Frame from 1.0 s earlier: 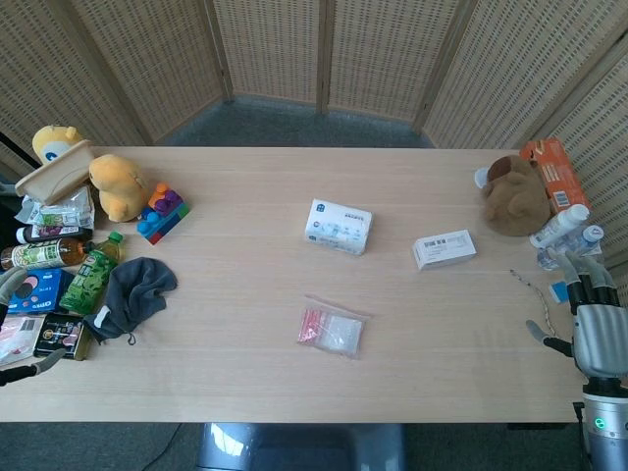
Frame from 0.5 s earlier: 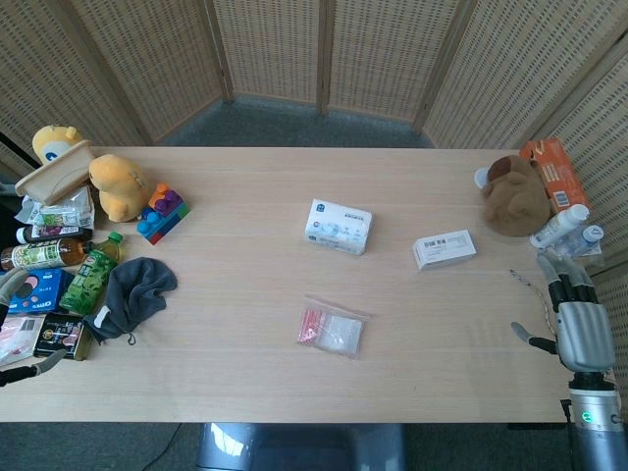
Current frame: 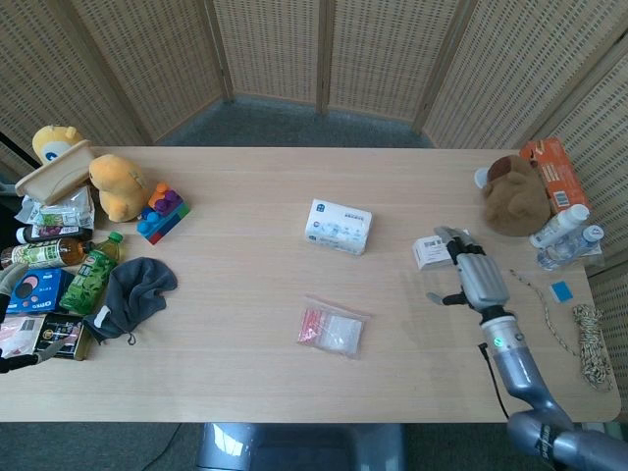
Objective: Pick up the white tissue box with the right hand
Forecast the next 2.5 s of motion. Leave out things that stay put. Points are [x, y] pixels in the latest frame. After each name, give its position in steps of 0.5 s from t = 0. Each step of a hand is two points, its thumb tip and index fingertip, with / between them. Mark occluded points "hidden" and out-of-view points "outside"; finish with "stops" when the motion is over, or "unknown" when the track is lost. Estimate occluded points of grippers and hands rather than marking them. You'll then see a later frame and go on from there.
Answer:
white tissue box: [339, 227] [339, 227] [338, 227] [338, 228] [341, 219] [349, 183]
left hand: [65, 340]/[27, 266] [51, 333]/[12, 263] [53, 333]/[14, 262] [52, 333]/[12, 262] [57, 335]/[19, 263] [62, 339]/[24, 266]
right hand: [428, 295]/[436, 230] [379, 260]/[385, 202] [351, 250]/[364, 199] [341, 245]/[350, 210] [346, 231]/[356, 205] [357, 202]/[367, 171]

